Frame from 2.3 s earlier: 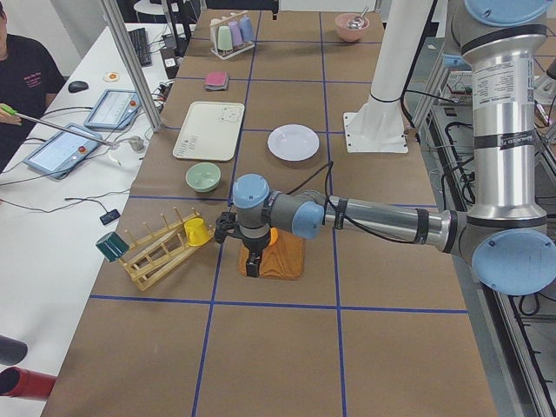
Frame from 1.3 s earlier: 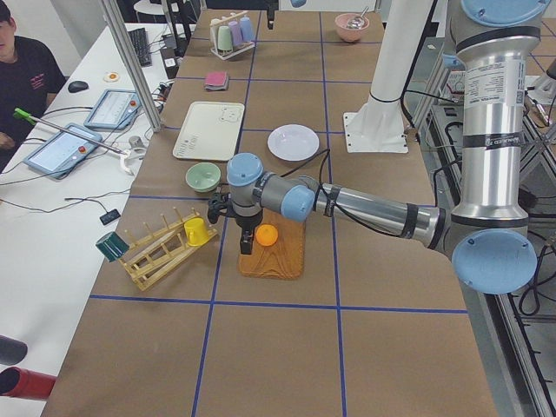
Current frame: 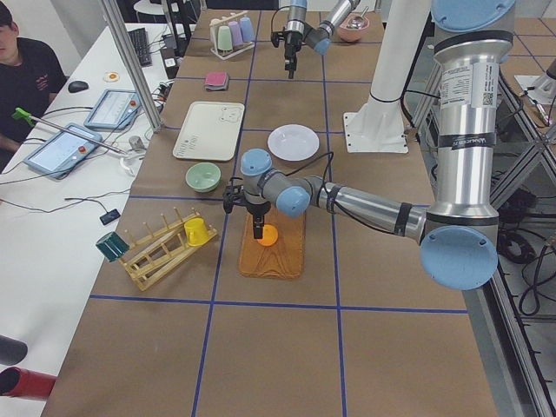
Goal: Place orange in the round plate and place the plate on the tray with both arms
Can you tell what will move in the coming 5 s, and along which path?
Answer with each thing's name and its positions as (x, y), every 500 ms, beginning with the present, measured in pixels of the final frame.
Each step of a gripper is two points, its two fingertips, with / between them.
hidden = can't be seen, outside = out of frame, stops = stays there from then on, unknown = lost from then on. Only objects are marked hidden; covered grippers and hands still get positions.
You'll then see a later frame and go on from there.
orange: (267, 235) (267, 235) (267, 235) (266, 232) (265, 230) (260, 201) (265, 171) (281, 149) (291, 138) (296, 137) (297, 136)
left gripper: (258, 238)/(259, 230) (261, 242)/(261, 232) (263, 245)/(264, 235) (263, 243)/(264, 232) (262, 240)/(263, 230) (258, 211)/(259, 201) (265, 180)/(265, 171) (283, 156)/(280, 148) (292, 145)/(289, 137) (297, 144)/(294, 136) (296, 144)/(295, 136)
right gripper: (290, 79)/(291, 74) (292, 81)/(293, 76) (295, 83)/(295, 78) (295, 84)/(295, 79) (295, 85)/(295, 80) (296, 93)/(298, 88) (296, 104)/(298, 99) (294, 115)/(295, 109) (294, 121)/(296, 116) (297, 125)/(298, 120) (297, 127)/(298, 122)

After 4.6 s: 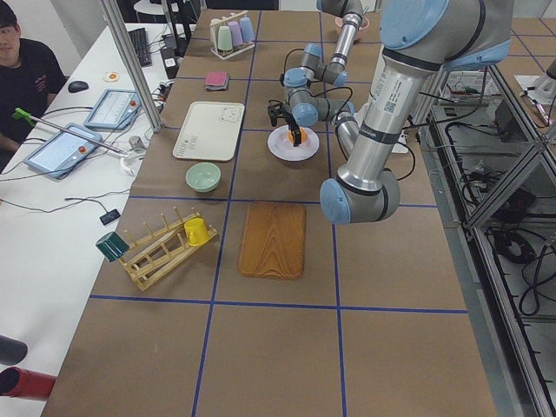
orange: (297, 136) (297, 136) (297, 136) (296, 138) (290, 147) (271, 144) (233, 125) (201, 111) (201, 121) (200, 130) (202, 129)
white round plate: (294, 142) (294, 143) (294, 143) (293, 144) (292, 145) (277, 138) (241, 123) (211, 111) (209, 120) (208, 128) (209, 128)
left gripper: (297, 144)/(295, 136) (296, 145)/(295, 136) (295, 145)/(295, 136) (294, 145)/(294, 136) (290, 144)/(289, 136) (282, 151)/(282, 145) (269, 170)/(270, 164) (258, 186)/(259, 180) (255, 190)/(257, 184) (252, 195)/(255, 189) (248, 200)/(251, 195)
right gripper: (297, 126)/(298, 121) (297, 127)/(298, 122) (298, 128)/(298, 123) (298, 128)/(298, 124) (298, 126)/(298, 123) (285, 119)/(285, 116) (255, 106)/(254, 103) (229, 96)/(227, 92) (227, 104)/(226, 100) (227, 108)/(225, 105) (233, 93)/(232, 89)

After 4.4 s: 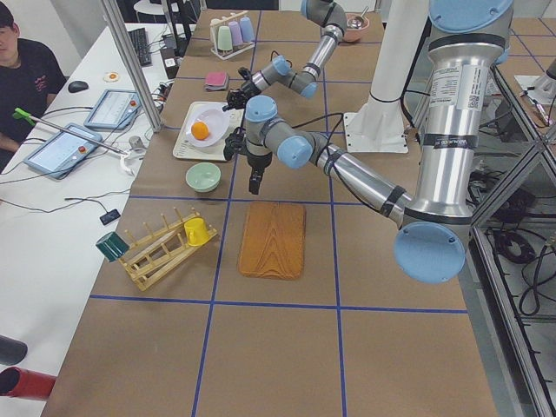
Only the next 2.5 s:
left gripper: (253, 194)/(255, 188) (248, 200)/(251, 194) (244, 205)/(247, 200) (239, 214)/(243, 209) (235, 240)/(240, 237) (231, 266)/(238, 265)
right gripper: (226, 110)/(224, 107) (232, 95)/(231, 92) (238, 81)/(239, 76) (244, 65)/(246, 60) (252, 44)/(254, 40) (260, 23)/(261, 19)

